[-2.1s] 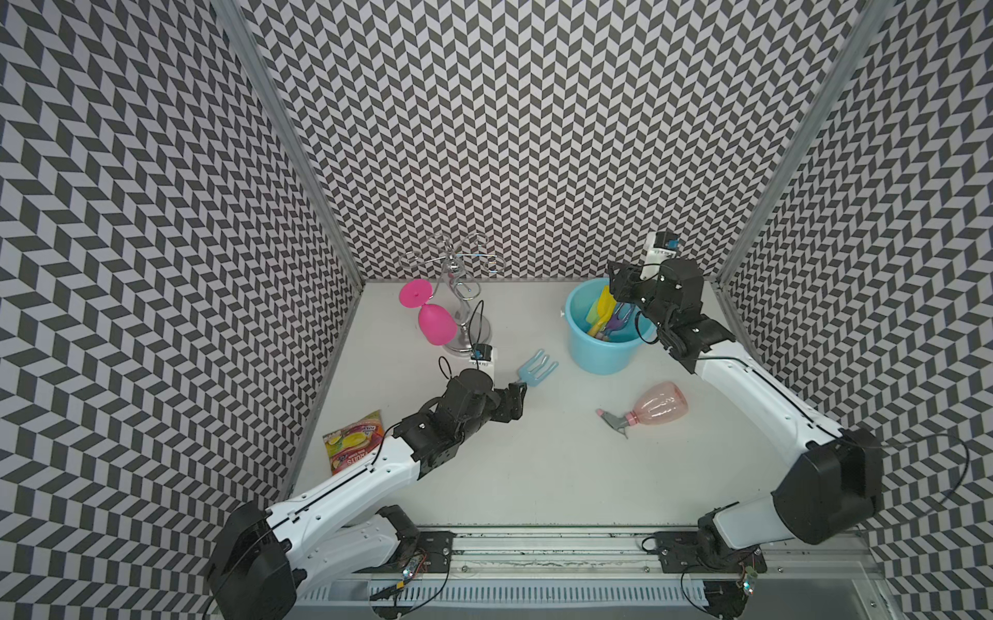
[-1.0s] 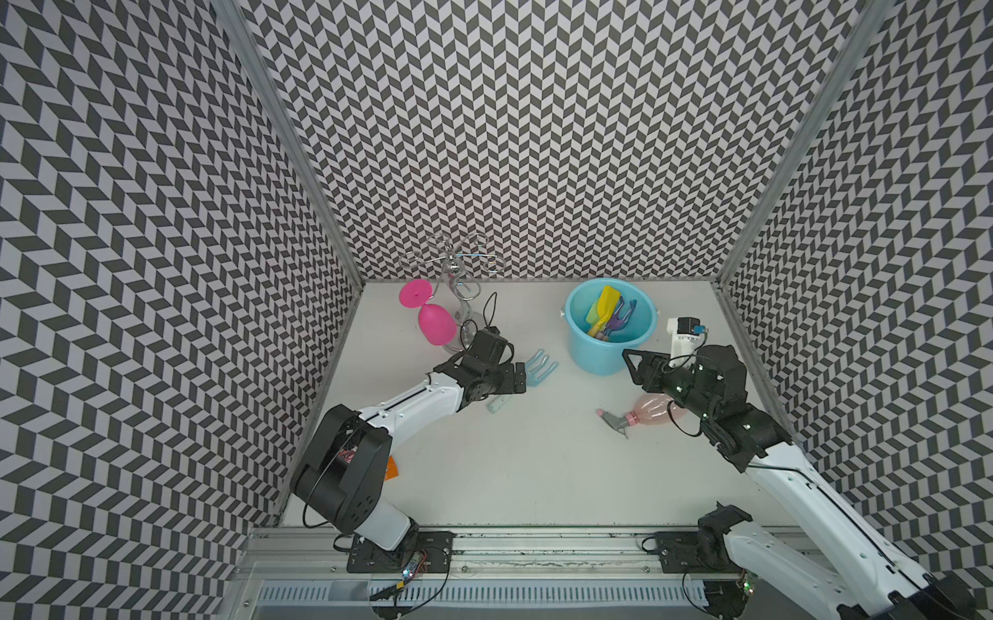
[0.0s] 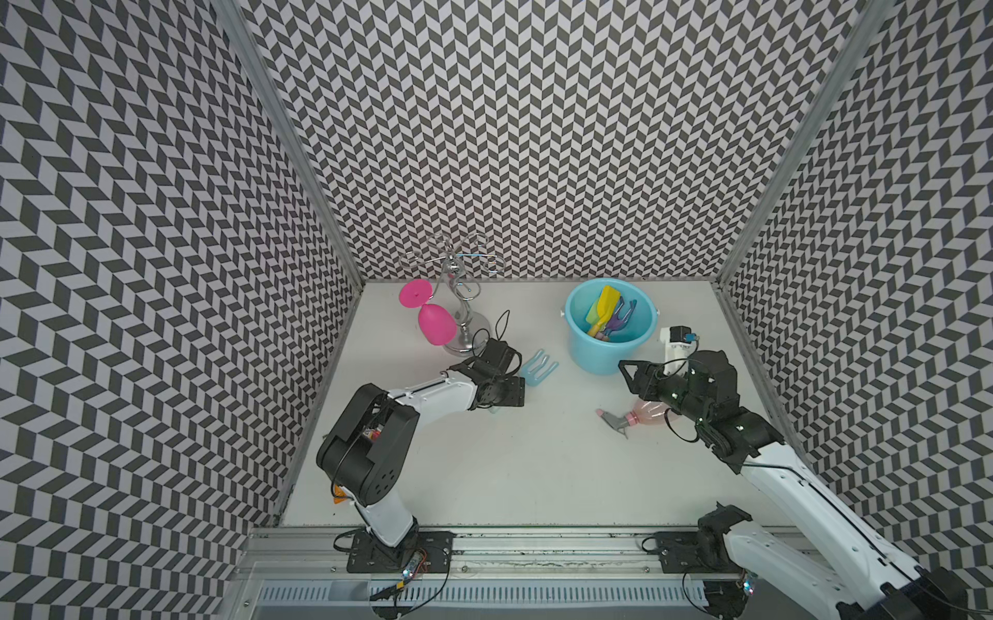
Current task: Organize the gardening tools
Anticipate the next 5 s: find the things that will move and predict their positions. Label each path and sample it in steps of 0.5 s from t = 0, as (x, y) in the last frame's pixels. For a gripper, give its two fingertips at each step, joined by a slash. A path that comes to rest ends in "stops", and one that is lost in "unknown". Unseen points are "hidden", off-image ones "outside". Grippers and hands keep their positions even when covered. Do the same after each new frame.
light blue hand fork: (526, 380) (531, 385) (535, 386) (542, 369) (549, 349) (562, 332) (572, 332) (576, 316) (601, 276) (600, 283) (599, 304)
robot's left gripper: (499, 394)/(524, 395) (515, 404)/(536, 408) (523, 408)/(535, 411) (525, 406)/(534, 408) (529, 384)/(538, 386) (546, 372)/(555, 376) (556, 375)/(565, 380) (538, 362)/(568, 376) (519, 366)/(551, 379) (511, 376)/(543, 386) (496, 376)/(539, 384)
robot's right gripper: (620, 363)/(637, 365) (618, 364)/(635, 366) (617, 365)/(634, 367) (616, 363)/(633, 366) (596, 361)/(611, 363) (564, 352)/(574, 349) (562, 343)/(565, 341) (567, 327)/(568, 327) (601, 265)/(603, 265) (597, 279)/(600, 279) (588, 284)/(599, 286)

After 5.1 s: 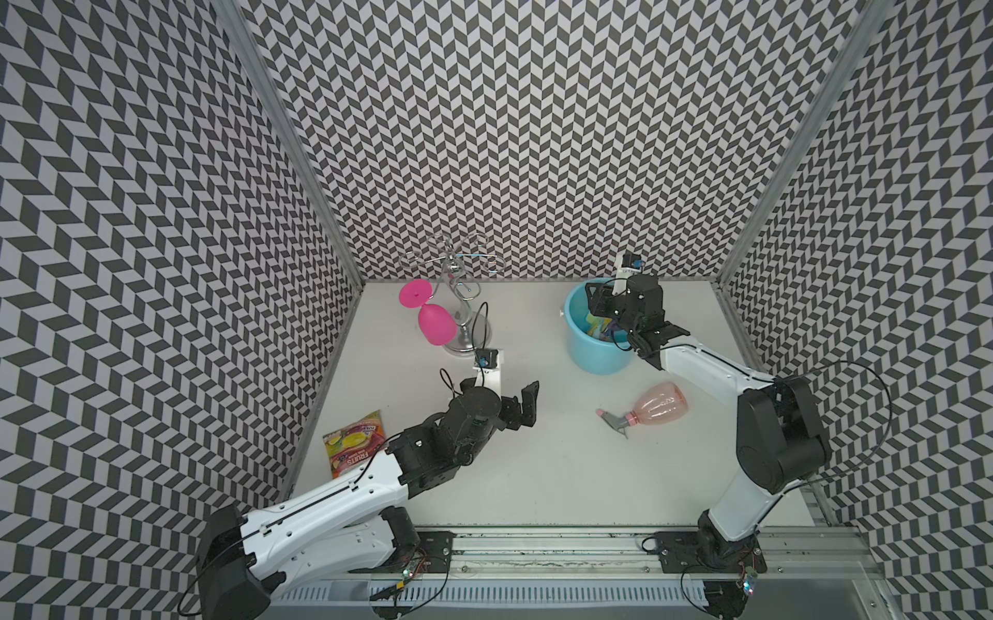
pink spray bottle: (650, 408) (650, 408) (650, 408) (650, 408) (650, 408) (652, 409) (657, 409) (662, 409) (663, 401) (629, 359) (587, 314)
robot's left gripper: (495, 376)/(537, 384) (506, 381)/(544, 391) (538, 385)/(571, 400) (591, 397)/(618, 419) (621, 401)/(644, 427) (633, 407)/(649, 430) (642, 418)/(649, 428) (642, 421)/(650, 431) (643, 414)/(651, 424) (616, 388)/(626, 396) (570, 339)/(580, 341)
robot's right gripper: (588, 284)/(600, 286) (607, 267)/(626, 271) (649, 311)/(677, 321) (672, 345)/(699, 357) (682, 350)/(710, 363) (680, 353)/(708, 366) (680, 354)/(708, 366) (683, 355)/(710, 368) (696, 340)/(725, 355) (697, 324)/(725, 337) (648, 335)/(666, 335)

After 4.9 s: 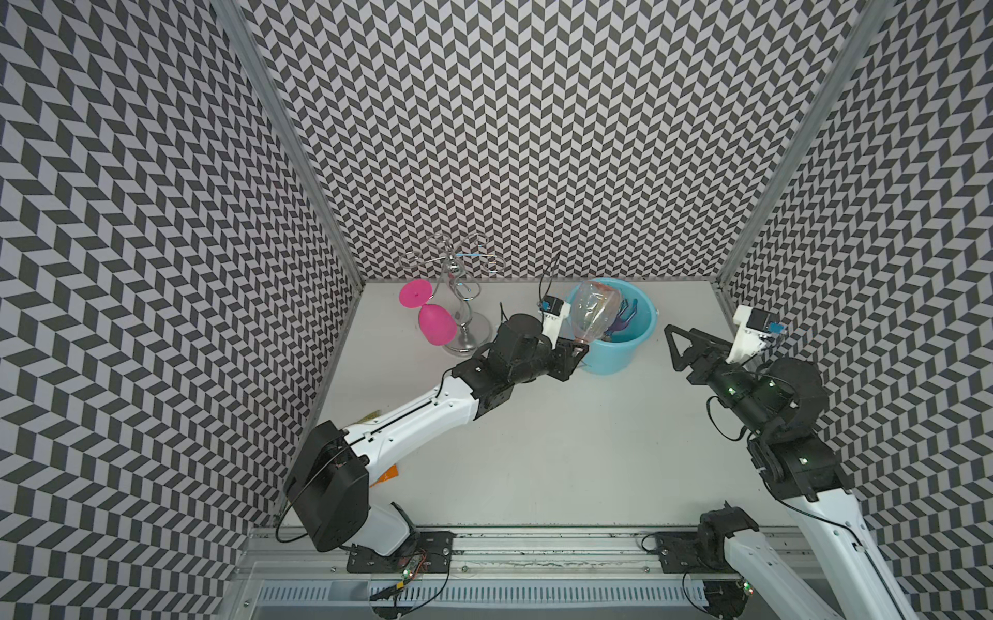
pink spray bottle: (591, 318) (576, 305) (566, 299) (564, 295) (562, 294) (552, 291) (546, 294) (563, 299) (552, 360) (552, 393) (552, 404)
robot's left gripper: (578, 345)/(588, 349) (567, 327)/(575, 325) (570, 329)/(575, 325) (571, 326)/(575, 320) (571, 326)/(574, 320) (567, 321)/(570, 315) (563, 331)/(571, 319) (531, 333)/(553, 331) (531, 340)/(562, 369) (538, 368)/(555, 401) (560, 382)/(569, 407)
robot's right gripper: (666, 327)/(688, 331) (598, 366)/(611, 354) (582, 359)/(599, 347) (566, 357)/(584, 347) (558, 346)/(572, 339) (563, 339)/(569, 337) (562, 344)/(568, 341) (592, 326)/(598, 324) (583, 378)/(587, 375) (582, 401)/(585, 398) (583, 409)/(587, 405)

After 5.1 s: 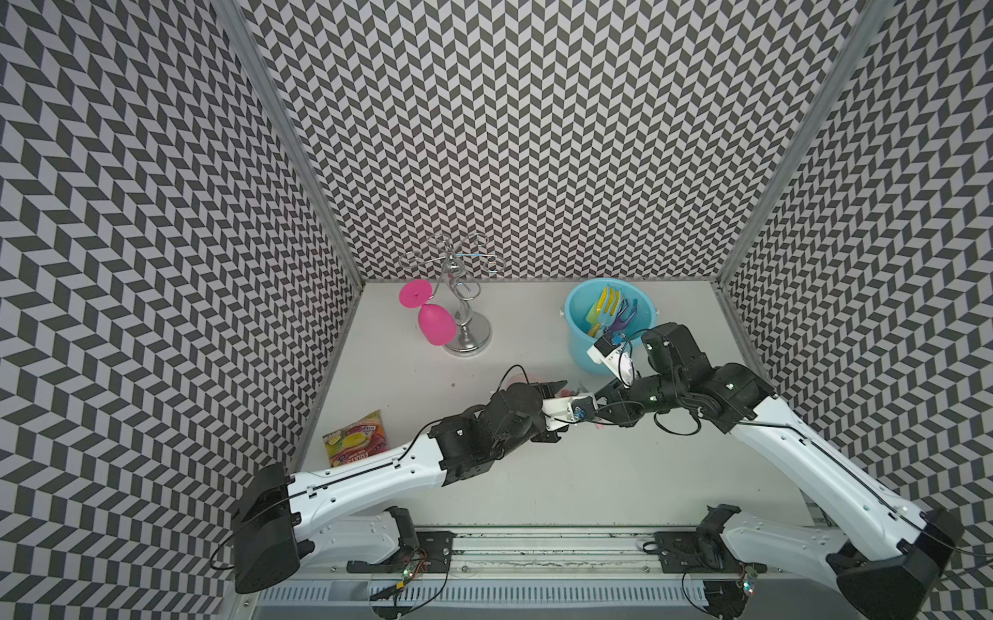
pink spray bottle: (552, 405) (552, 406) (554, 397) (548, 376) stops
robot's left gripper: (566, 383)/(573, 405) (571, 390)/(576, 405) (563, 375)/(571, 388) (546, 348)/(557, 355) (546, 343)/(557, 348) (551, 345)/(562, 350) (556, 346)/(566, 351) (551, 348)/(572, 359) (543, 355)/(575, 374) (524, 373)/(559, 394) (458, 362)/(499, 367)
robot's right gripper: (583, 409)/(586, 406) (581, 408)/(587, 403) (604, 362)/(623, 356) (627, 362)/(646, 359) (639, 359)/(660, 356) (647, 352)/(670, 350) (652, 347)/(676, 345) (652, 347)/(677, 345) (644, 350)/(668, 349) (635, 342)/(658, 341) (640, 316)/(678, 324)

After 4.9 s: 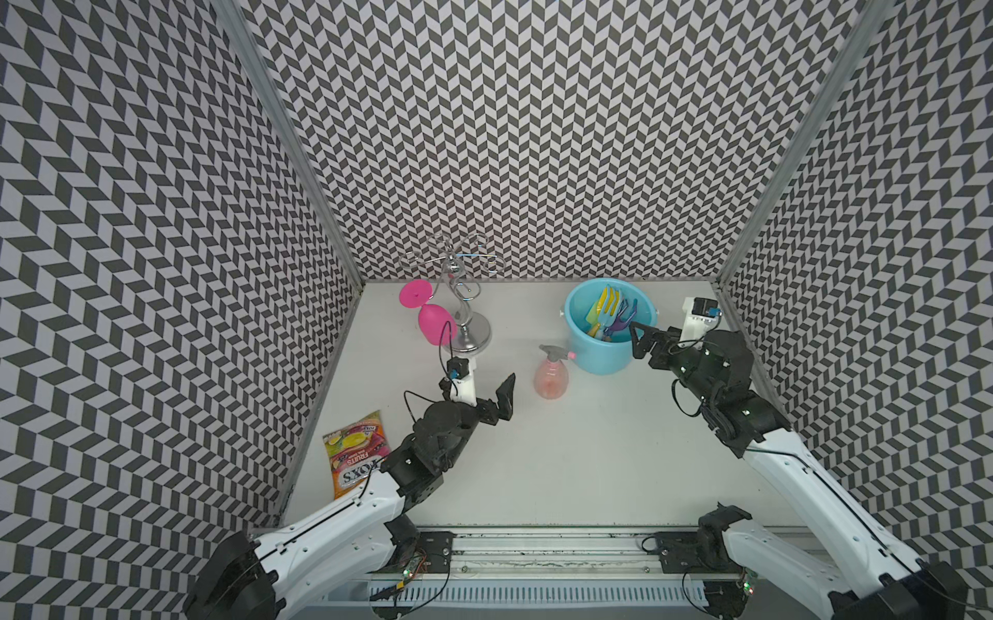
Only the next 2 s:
robot's left gripper: (473, 367)/(513, 375) (399, 338)/(440, 330) (383, 369)/(422, 358) (397, 361)/(435, 357) (397, 358)/(436, 355)
robot's right gripper: (633, 323)/(668, 329) (670, 326)/(713, 341) (671, 354)/(714, 367) (668, 360)/(709, 369) (666, 349)/(707, 357)

